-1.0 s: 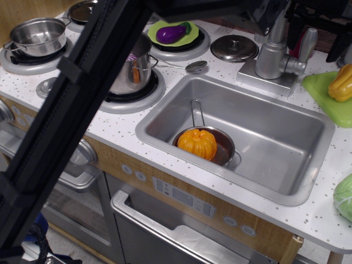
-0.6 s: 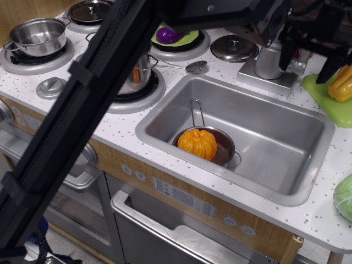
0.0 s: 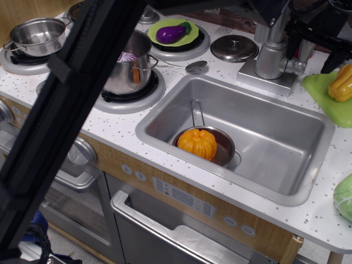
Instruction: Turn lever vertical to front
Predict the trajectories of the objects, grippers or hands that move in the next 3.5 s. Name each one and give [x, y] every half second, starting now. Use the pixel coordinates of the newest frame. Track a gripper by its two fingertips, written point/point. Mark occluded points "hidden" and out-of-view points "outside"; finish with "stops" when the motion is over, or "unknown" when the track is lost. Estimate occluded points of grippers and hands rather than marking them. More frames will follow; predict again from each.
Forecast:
silver faucet lever: [305, 52] [305, 52] [305, 52] [305, 53] [304, 54] [298, 67] [294, 76] [294, 76]
black gripper: [289, 59]/[323, 73] [292, 47]/[327, 61] [296, 30]/[332, 44] [302, 33]/[325, 42] [301, 38]/[318, 44] [293, 65]/[310, 70] [297, 91]/[306, 93] [298, 85]/[312, 87]

